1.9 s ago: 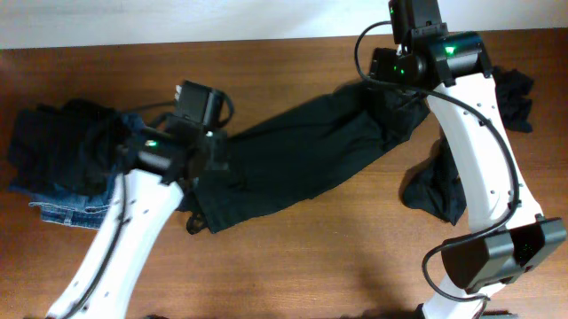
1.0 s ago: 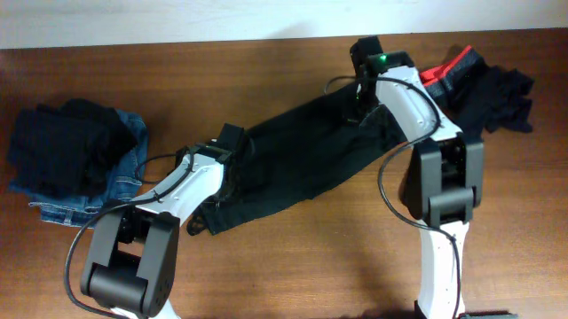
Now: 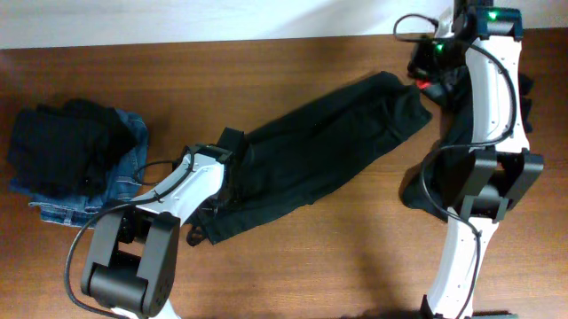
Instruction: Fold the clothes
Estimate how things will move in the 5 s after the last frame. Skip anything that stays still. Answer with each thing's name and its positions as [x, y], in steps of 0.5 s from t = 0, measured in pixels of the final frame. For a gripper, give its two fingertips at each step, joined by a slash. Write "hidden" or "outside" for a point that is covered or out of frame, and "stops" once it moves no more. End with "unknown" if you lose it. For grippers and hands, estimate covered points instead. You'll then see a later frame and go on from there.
black drawstring trousers: [302, 159] [302, 159] [302, 159] [302, 159] [302, 159] [302, 159] [333, 154] [365, 149] [369, 145] [357, 149] [353, 151]
robot's left gripper: [216, 207]/[216, 207] [216, 207]/[216, 207] [216, 209]/[216, 209] [214, 210]/[214, 210] [209, 195]/[209, 195] [200, 184]/[200, 184] [197, 162]/[197, 162] [184, 124]/[188, 124] [181, 99]/[185, 99] [173, 98]/[178, 98] [173, 99]/[179, 99]
robot's right gripper: [408, 77]/[409, 77] [403, 104]/[403, 104] [396, 96]/[397, 96] [394, 68]/[427, 81] [415, 95]/[446, 109] [391, 105]/[418, 112] [394, 102]/[396, 102] [444, 111]/[446, 112] [453, 74]/[457, 75] [349, 122]/[354, 122] [328, 114]/[364, 113]

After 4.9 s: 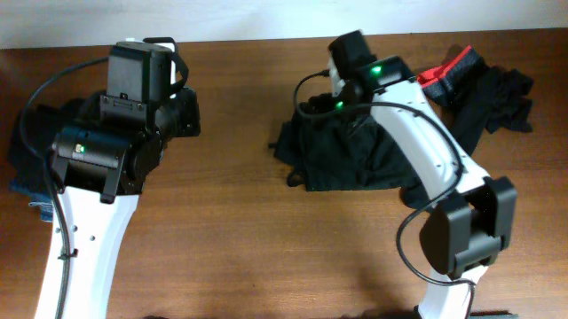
black drawstring trousers: [353, 151] [353, 151] [344, 155] [332, 158] [332, 157] [332, 156] [353, 147] [325, 153] [307, 157] [331, 152] [355, 147]
robot's left gripper: [173, 98]/[179, 98] [199, 104]/[200, 104] [204, 109]/[204, 109] [212, 109]/[215, 109] [277, 129]/[279, 129] [287, 156]/[289, 156] [283, 162]/[284, 163] [221, 106]/[225, 106] [202, 106]/[207, 105] [197, 106]/[202, 106] [197, 113]/[201, 113]
robot's right gripper: [315, 121]/[351, 118] [394, 114]/[395, 114] [306, 152]/[306, 152] [305, 129]/[333, 135] [397, 124]/[428, 141] [368, 158]/[382, 168] [393, 138]/[395, 139] [360, 123]/[362, 123] [338, 150]/[339, 149] [398, 112]/[400, 111] [373, 122]/[374, 121]

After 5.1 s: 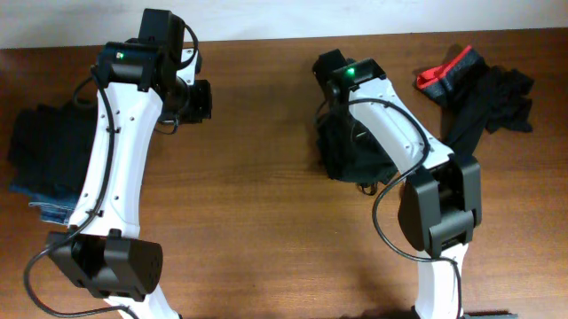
black drawstring trousers: [360, 146] [356, 152] [351, 159] [347, 165] [347, 162] [346, 158] [333, 166] [330, 168] [330, 168] [330, 175] [330, 179]
robot's left gripper: [197, 113]/[201, 113] [197, 108]/[202, 107] [196, 107]/[203, 107] [196, 105]/[203, 104] [195, 102]/[204, 102] [195, 99]/[204, 99] [195, 99]/[205, 98] [195, 101]/[204, 100] [195, 101]/[204, 100] [195, 97]/[205, 97] [265, 90]/[273, 90]
robot's right gripper: [379, 124]/[381, 124] [359, 147]/[360, 146] [350, 162]/[365, 154] [324, 153]/[345, 142] [330, 131]/[330, 131] [355, 119]/[356, 118] [306, 175]/[306, 175] [293, 192]/[314, 184] [328, 137]/[328, 137] [339, 193]/[339, 193] [338, 195]/[338, 195]

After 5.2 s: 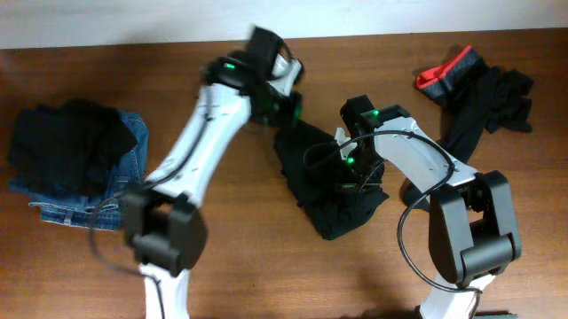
black drawstring trousers: [330, 179] [334, 187] [337, 193] [338, 198] [339, 200] [338, 204] [319, 186] [313, 180] [315, 181] stops
robot's left gripper: [298, 121]/[302, 121] [307, 156]/[308, 156] [309, 158]/[310, 158] [297, 144]/[301, 144] [336, 169]/[341, 171] [325, 191]/[328, 194] [285, 159]/[288, 161] [275, 144]/[279, 146] [271, 143]/[274, 145] [262, 143]/[265, 144] [235, 121]/[241, 121]
robot's right gripper: [337, 195]/[338, 195] [337, 197]/[338, 197] [346, 213]/[346, 213] [345, 191]/[346, 191] [401, 132]/[402, 132] [404, 134]/[404, 134] [402, 135]/[402, 135] [340, 138]/[340, 138] [324, 187]/[324, 187] [329, 219]/[330, 219] [319, 211]/[336, 207]

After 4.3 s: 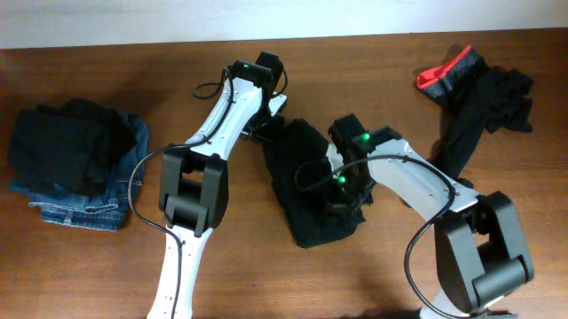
black drawstring trousers: [316, 183] [317, 184] [319, 184] [319, 184] [319, 184] [319, 184] [319, 184] [319, 184] [319, 184] [329, 191] [330, 192]
robot's left gripper: [262, 140]/[265, 141] [254, 139]/[257, 140] [211, 97]/[225, 96] [193, 94]/[224, 90] [267, 163]/[290, 150] [273, 183]/[300, 166] [213, 173]/[252, 156] [263, 214]/[286, 188] [270, 220]/[293, 192] stops
robot's right gripper: [329, 213]/[329, 213] [328, 218]/[330, 218] [324, 179]/[355, 167] [320, 154]/[361, 139] [356, 150]/[400, 154] [355, 165]/[393, 171] [352, 167]/[389, 172] [346, 179]/[383, 183] [343, 183]/[375, 184] [355, 174]/[356, 175] [355, 178]/[388, 180]

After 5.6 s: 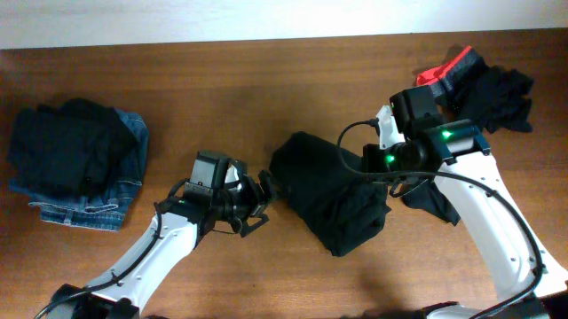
black drawstring trousers: [330, 192] [334, 193] [336, 193] [338, 192] [343, 183] [330, 145] [246, 104] [132, 112] [66, 136] stops
robot's left gripper: [269, 215]/[292, 188] [270, 214]/[292, 186] [300, 216]/[322, 190] [322, 212]/[338, 184] [338, 191]/[340, 189] [328, 149]/[330, 147] [251, 109]/[253, 106] [87, 126]/[89, 121] [44, 160]/[45, 155] [40, 155]/[40, 150] [0, 134]/outside
robot's right gripper: [363, 174]/[363, 174] [356, 208]/[356, 208] [355, 206]/[355, 206] [354, 205]/[354, 205] [358, 201]/[358, 201] [376, 169]/[376, 169] [383, 172]/[383, 172] [384, 174]/[384, 174] [386, 180]/[386, 180] stops

